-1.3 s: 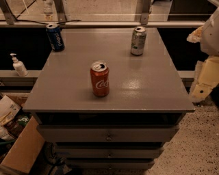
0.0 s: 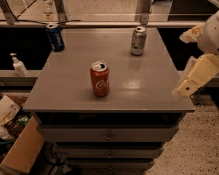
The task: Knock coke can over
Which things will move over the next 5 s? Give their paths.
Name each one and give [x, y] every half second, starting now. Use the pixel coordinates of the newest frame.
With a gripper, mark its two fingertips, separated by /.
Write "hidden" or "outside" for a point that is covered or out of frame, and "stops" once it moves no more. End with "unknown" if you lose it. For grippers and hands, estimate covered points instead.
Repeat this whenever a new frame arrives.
robot gripper: [175, 95]/[180, 38] [173, 94]/[179, 37] [164, 98]/[172, 42] [150, 102]/[161, 49] [133, 104]/[147, 56] [118, 100]/[136, 58] [113, 99]/[132, 59] [108, 99]/[128, 60] [98, 97]/[122, 60] [87, 92]/[108, 62] [84, 85]/[99, 65]

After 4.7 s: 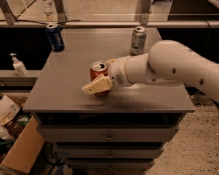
red Coca-Cola can: [100, 79] [97, 76] [97, 70] [103, 63] [109, 60] [113, 67] [115, 70] [115, 71] [109, 74] [106, 76] [102, 78]
robot gripper: [84, 90]/[104, 63] [85, 83]/[96, 66] [87, 76]/[95, 64] [94, 70]/[100, 58] [102, 69]/[104, 56] [108, 78]/[110, 64] [112, 82]/[113, 67] [112, 83]/[113, 68] [107, 86]/[108, 70] [109, 89]/[112, 65] [111, 93]/[115, 60]

